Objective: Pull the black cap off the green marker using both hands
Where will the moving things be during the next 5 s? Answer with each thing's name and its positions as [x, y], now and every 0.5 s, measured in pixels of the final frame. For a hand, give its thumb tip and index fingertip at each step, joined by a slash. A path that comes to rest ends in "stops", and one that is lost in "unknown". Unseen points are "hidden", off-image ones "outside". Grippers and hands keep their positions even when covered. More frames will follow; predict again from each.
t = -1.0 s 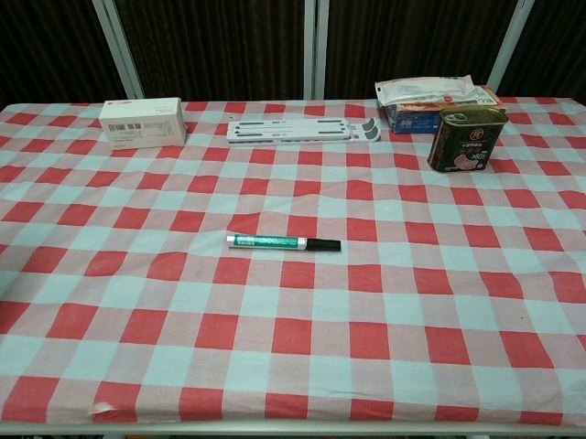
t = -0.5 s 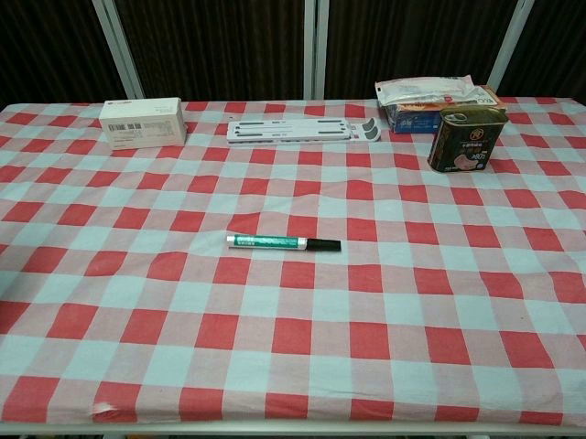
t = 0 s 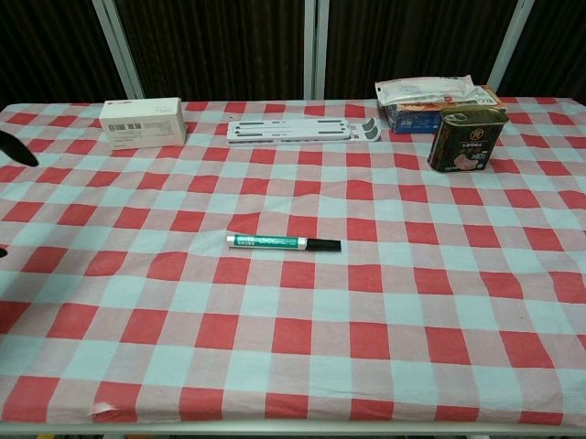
green marker: [270, 242] [270, 242] [270, 242] [270, 242] [270, 242] [270, 242] [268, 244] [281, 227] [294, 207] [303, 195] [307, 193]
black marker cap: [323, 245] [323, 245] [323, 245] [323, 245] [323, 245] [323, 245] [321, 248] [336, 228] [353, 207] [364, 194] [368, 192]
left robot hand: [6, 252]/[37, 165] [144, 232]/[171, 168] [253, 248]/[267, 208] [264, 252]/[274, 220] [254, 256]/[263, 228] [255, 255]/[261, 234] [253, 257]/[257, 238] [265, 240]/[268, 222] [279, 219]/[281, 201] [287, 208]/[289, 190] [291, 207]/[293, 189]
right robot hand: outside outside outside outside outside outside outside outside [513, 209]/[484, 143] [411, 205]/[392, 167] [380, 208]/[367, 179]

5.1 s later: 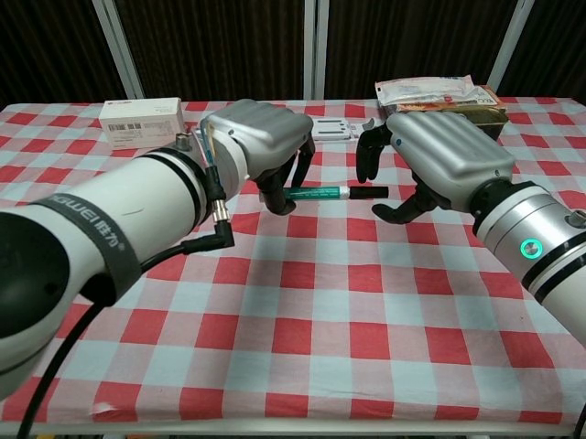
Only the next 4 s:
green marker: [308, 193] [310, 196] [310, 198] [310, 200] [304, 200] [278, 208] [255, 224] [254, 235] [254, 235]
black marker cap: [369, 192] [373, 195] [373, 196] [373, 198] [385, 195] [413, 204] [429, 224] [429, 232] [429, 232]
left robot hand: [292, 207]/[294, 188] [295, 209]/[297, 191] [295, 211]/[297, 193] [295, 213]/[297, 195] [287, 215]/[289, 196] [260, 222]/[263, 204] [236, 227]/[244, 201] [198, 197]/[211, 154] [146, 157]/[157, 105]
right robot hand: [374, 209]/[362, 181] [369, 207]/[361, 185] [366, 207]/[361, 188] [364, 209]/[370, 196] [377, 206]/[391, 195] [405, 215]/[422, 206] [427, 234]/[427, 207] [485, 231]/[466, 170] [557, 212]/[543, 139]

